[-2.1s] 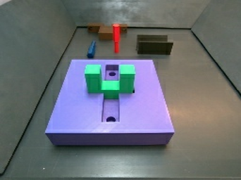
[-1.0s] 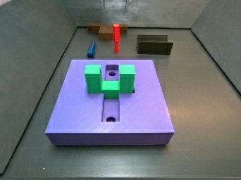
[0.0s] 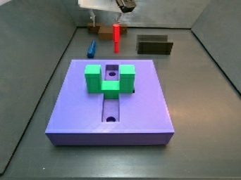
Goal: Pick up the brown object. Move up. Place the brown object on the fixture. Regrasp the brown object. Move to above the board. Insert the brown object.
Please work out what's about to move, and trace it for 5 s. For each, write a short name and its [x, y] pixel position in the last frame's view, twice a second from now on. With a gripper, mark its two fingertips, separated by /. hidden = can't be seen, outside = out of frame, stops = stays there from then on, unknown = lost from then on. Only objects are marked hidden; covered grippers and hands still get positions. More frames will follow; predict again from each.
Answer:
brown T-shaped block: [107, 31] [107, 31] [107, 31] [107, 31] [107, 31] [106, 30] [107, 29] [106, 28] [105, 24] [108, 13] [119, 5]
gripper: [115, 28]/[95, 26] [115, 30]/[96, 28] [115, 35]/[96, 33] [115, 36]/[96, 34] [114, 37]/[96, 35] [109, 36]/[100, 35] [110, 35]/[101, 34] [107, 35]/[99, 35] [107, 27]/[98, 26] [112, 17]/[103, 16] [121, 7]/[112, 6]

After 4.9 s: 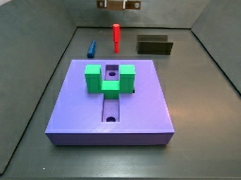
brown T-shaped block: [117, 5] [126, 4] [134, 4] [140, 5] [144, 10] [149, 18] [154, 27] [159, 35] [159, 37] stops
gripper: [120, 8]/[110, 7] [128, 7]/[118, 6] [137, 5]/[126, 4] [145, 2]/[133, 1] [150, 8]/[138, 7] [155, 16]/[143, 15] [163, 25]/[152, 24] [167, 38]/[157, 38] [169, 38]/[158, 38] [175, 37]/[151, 37] [184, 17]/[157, 19]

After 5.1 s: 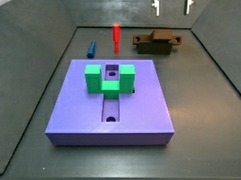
gripper: [186, 13]/[158, 16] [196, 8]/[168, 13] [203, 4]/[175, 10] outside/[177, 5] [205, 1]/[178, 5] [196, 9]/[170, 9] [188, 20]/[163, 18] [182, 24]/[158, 21] [178, 27]/[154, 26] [177, 28]/[153, 27] [178, 33]/[155, 32]

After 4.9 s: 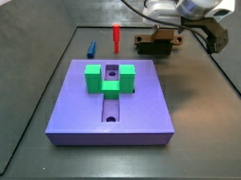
brown T-shaped block: [160, 38] [160, 38] [160, 38] [160, 38] [160, 38] [161, 37] [160, 36] [165, 18] hidden hidden hidden
gripper: [179, 32]/[155, 31] [178, 33]/[154, 32] [176, 34]/[153, 33] [174, 37]/[151, 35] [168, 36]/[157, 35] [170, 34]/[159, 33] [169, 33]/[159, 33] [172, 26]/[161, 25] outside outside outside

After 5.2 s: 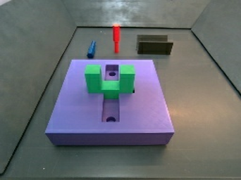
brown T-shaped block: hidden [121, 0] [111, 0] [110, 2] [111, 12] [112, 25] [110, 36] [108, 49] [109, 64] [108, 73] [108, 81]
gripper: outside outside outside outside outside outside [111, 7]/[111, 1] [110, 26]/[110, 18] [112, 42]/[113, 33] [111, 57]/[112, 47] [111, 64]/[112, 54]

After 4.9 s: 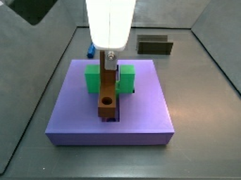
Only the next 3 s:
brown T-shaped block: [108, 80] [109, 82] [110, 84] [110, 85] stops
gripper: [111, 62]/[112, 52] [111, 66]/[112, 56] [114, 67]/[114, 57] [115, 67]/[116, 57] [111, 67]/[112, 58] [117, 68]/[117, 58] [116, 69]/[117, 60]

